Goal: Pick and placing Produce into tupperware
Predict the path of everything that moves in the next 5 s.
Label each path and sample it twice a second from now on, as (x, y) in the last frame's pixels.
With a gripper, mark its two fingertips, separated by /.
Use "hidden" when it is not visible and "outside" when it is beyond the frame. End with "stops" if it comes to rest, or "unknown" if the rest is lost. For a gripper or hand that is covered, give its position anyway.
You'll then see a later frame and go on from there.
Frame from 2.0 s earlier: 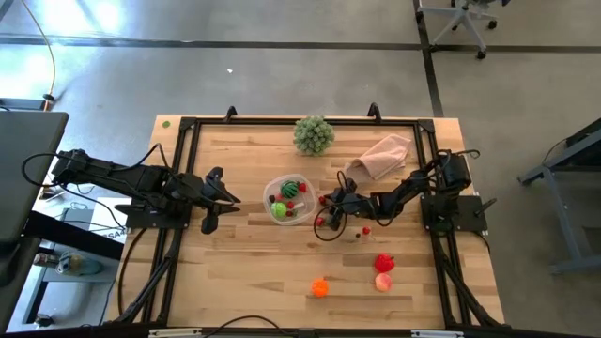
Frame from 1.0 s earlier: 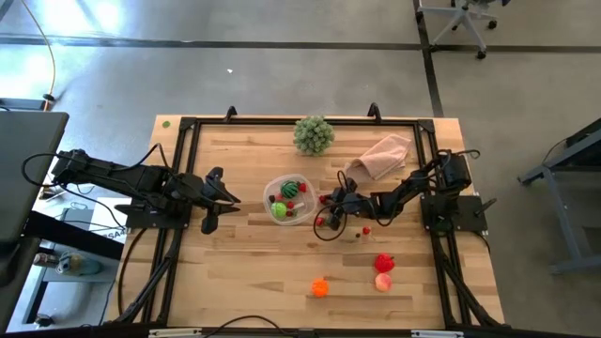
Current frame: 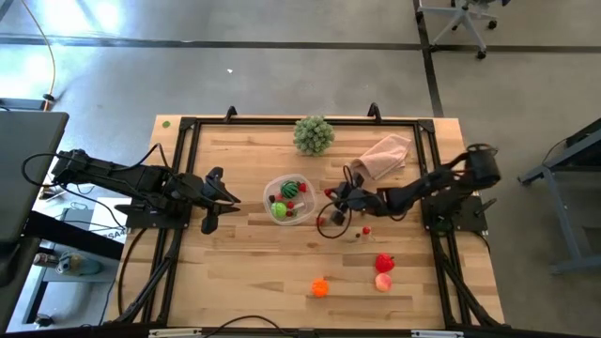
small red berry: (328, 192) (313, 195) (302, 199) (303, 200) (306, 203) stops
robot's right gripper: (326, 195)/(328, 191) (317, 191)/(319, 187) (300, 202)/(301, 198) (302, 204)/(303, 200) (304, 206)/(305, 200) (303, 202)/(305, 195) (340, 212)/(343, 205) (342, 227)/(345, 221) (333, 232)/(336, 223) (318, 232)/(322, 221) (315, 226)/(320, 216)

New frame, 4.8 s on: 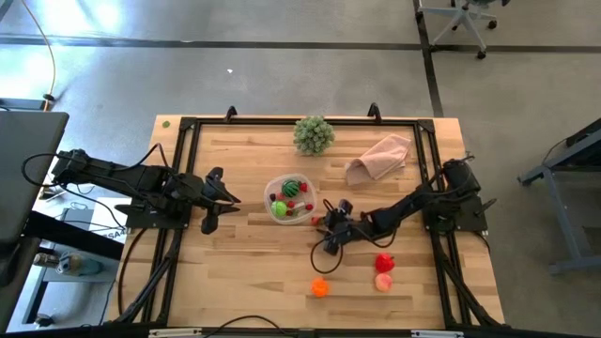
red strawberry: (316, 221) (317, 218) (318, 216) (318, 215) (318, 216) (317, 221) (315, 228) (312, 230) (301, 206) (298, 201) (299, 201)
robot's right gripper: (316, 229)/(321, 219) (313, 223)/(318, 214) (313, 221)/(318, 211) (314, 220)/(317, 212) (313, 222)/(317, 215) (313, 226)/(315, 219) (314, 240)/(316, 232) (312, 240)/(313, 231) (299, 207)/(301, 198) stops

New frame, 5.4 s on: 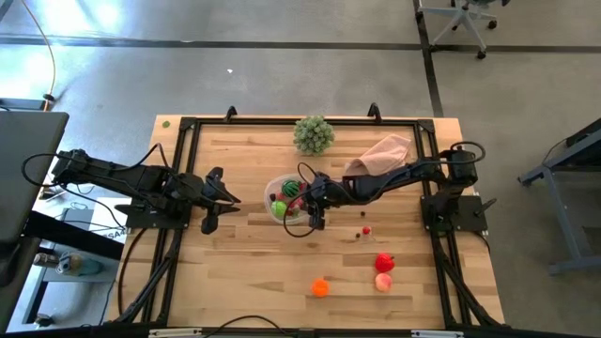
robot's right gripper: (301, 209)/(302, 201) (301, 209)/(302, 200) (299, 208)/(300, 198) (317, 258)/(314, 247) (328, 289)/(326, 277) (325, 292)/(323, 274) (326, 295)/(324, 275) (325, 297)/(324, 278) (319, 299)/(317, 280) stops

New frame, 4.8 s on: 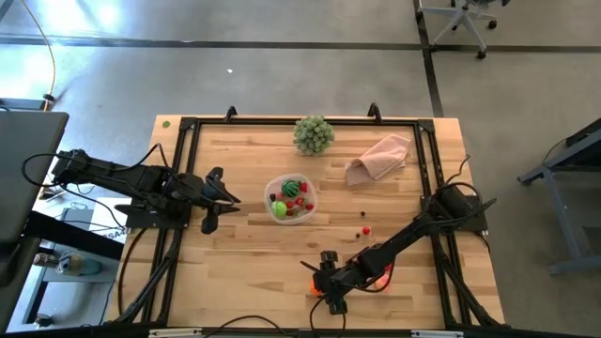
toy orange: (318, 286) (318, 286) (318, 286) (308, 263) (299, 233) (294, 190) (293, 197) stops
robot's right gripper: (318, 296)/(317, 280) (318, 296)/(317, 280) (318, 296)/(316, 280) (314, 287)/(312, 270) (294, 231)/(294, 215) (294, 200)/(296, 187) (295, 207)/(297, 194) (294, 207)/(297, 192) (295, 205)/(298, 190) (318, 188)/(323, 172) (356, 208)/(365, 190)

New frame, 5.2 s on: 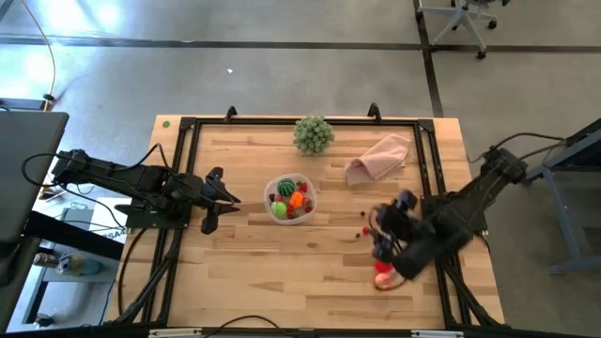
robot's right gripper: (367, 229)/(376, 212) (389, 271)/(405, 263) (385, 282)/(403, 279) (380, 291)/(399, 290) (381, 282)/(399, 281) (376, 286)/(394, 285) stops

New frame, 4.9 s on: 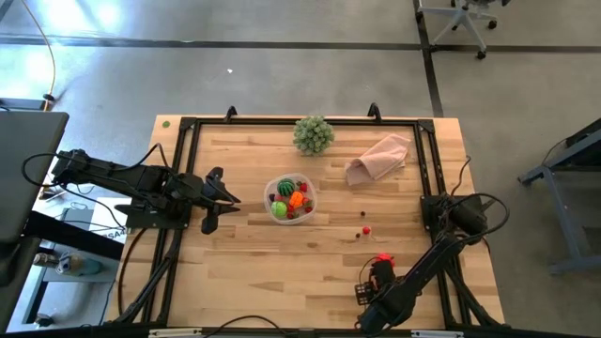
pink peach: hidden hidden hidden hidden hidden hidden hidden hidden (329, 234) (303, 207) (283, 196)
robot's right gripper: (377, 286)/(395, 285) (374, 287)/(392, 285) (365, 282)/(382, 280) (363, 283)/(379, 278) (358, 286)/(374, 279) (356, 288)/(371, 280) (357, 287)/(370, 280) (354, 284)/(368, 277) (335, 260)/(348, 251) (295, 212)/(305, 201) (275, 203)/(283, 193)

